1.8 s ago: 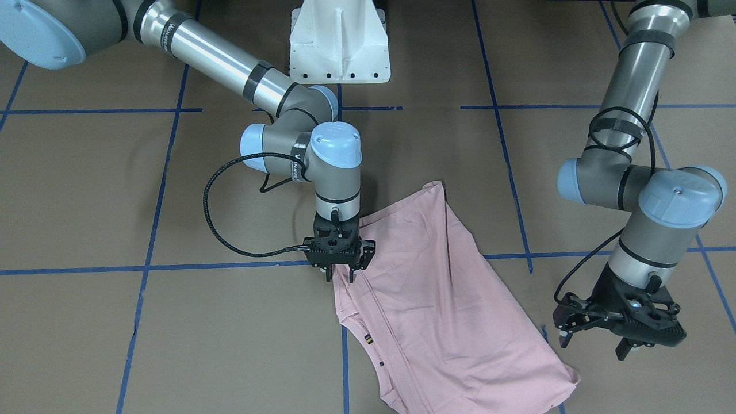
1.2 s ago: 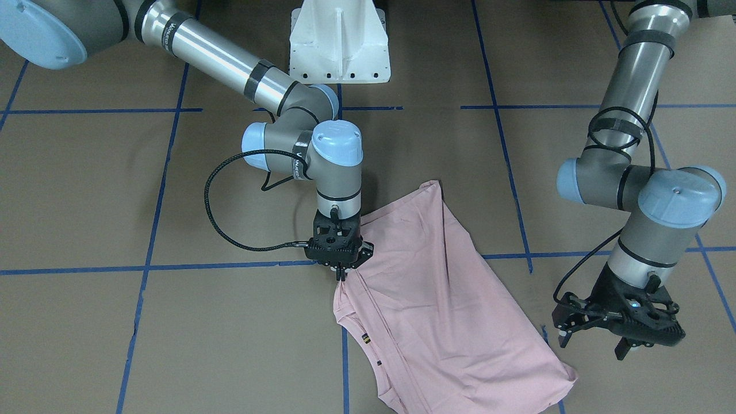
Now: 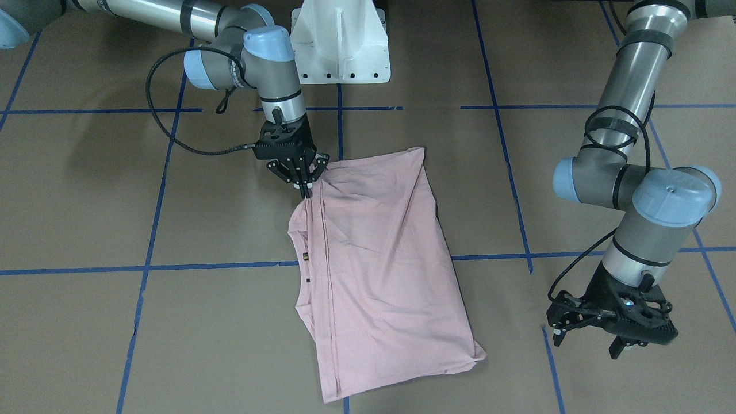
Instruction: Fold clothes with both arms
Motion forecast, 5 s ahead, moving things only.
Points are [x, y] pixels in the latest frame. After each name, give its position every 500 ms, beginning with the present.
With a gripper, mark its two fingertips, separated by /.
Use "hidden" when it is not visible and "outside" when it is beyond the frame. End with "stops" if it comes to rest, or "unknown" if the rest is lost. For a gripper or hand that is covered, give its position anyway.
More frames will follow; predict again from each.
pink shirt: [379, 276] [364, 253] [359, 244] stops
robot's left gripper: [610, 357]/[557, 344] [602, 355]/[550, 342] [578, 337]/[527, 325] [502, 235]/[460, 224] [453, 168]/[417, 160] [434, 152]/[404, 147] [426, 147]/[403, 144] [423, 145]/[403, 142] [418, 143]/[403, 140] [409, 140]/[408, 140] [407, 139]/[406, 139]
robot's right gripper: [308, 190]/[306, 190] [302, 167]/[301, 167] [305, 148]/[277, 153] [298, 131]/[259, 140] [296, 134]/[257, 143] [295, 135]/[256, 144] [295, 136]/[256, 145] [294, 137]/[255, 145] [293, 138]/[254, 146] [297, 139]/[259, 147] [323, 151]/[287, 151]

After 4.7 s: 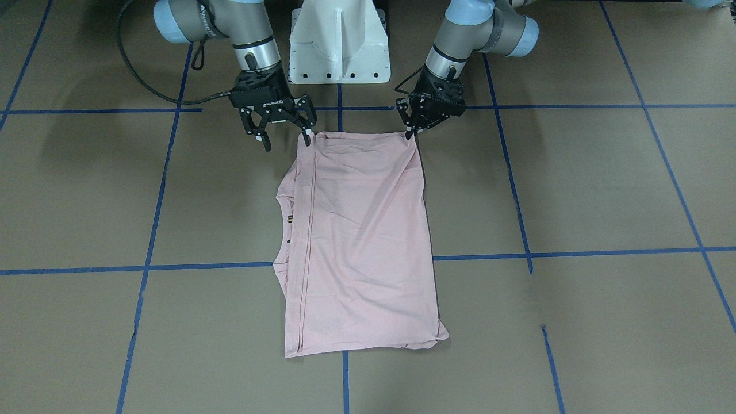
pink shirt: [359, 244] [359, 244] [359, 244] [359, 244] [359, 244] [359, 244] [358, 243] [358, 242] [357, 233] [354, 208] [351, 182]
robot's left gripper: [409, 140]/[408, 140] [406, 139]/[405, 139] [406, 139]/[405, 139] [407, 140]/[406, 140] [407, 140]/[406, 140] [407, 140]/[406, 140] [405, 139]/[404, 139] [404, 138]/[403, 138] [397, 108]/[396, 108] [394, 30]/[392, 30] [396, 59]/[394, 59]
robot's right gripper: [307, 144]/[270, 150] [325, 149]/[290, 148] [327, 152]/[300, 146] [328, 151]/[302, 145] [324, 152]/[303, 147] [321, 152]/[307, 148] [319, 152]/[311, 149] [316, 151]/[314, 150] [309, 132]/[307, 132] [291, 64]/[289, 63] [296, 77]/[293, 76]

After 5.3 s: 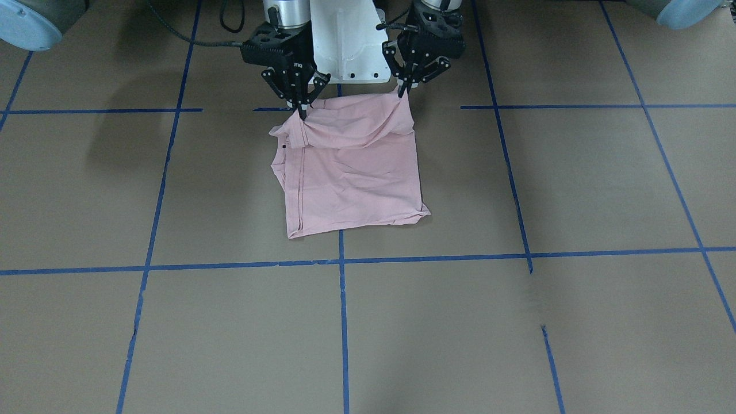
pink shirt: [350, 164] [351, 178] [352, 190] stops
robot's left gripper: [402, 98]/[401, 97] [411, 164]/[409, 164] [466, 240]/[433, 234] [495, 242]/[447, 231] [585, 223]/[527, 207] outside outside outside outside outside outside
robot's right gripper: [302, 116]/[300, 116] [310, 175]/[306, 174] [312, 256]/[282, 253] [307, 263]/[259, 262] [214, 252]/[159, 256] outside outside outside outside stops

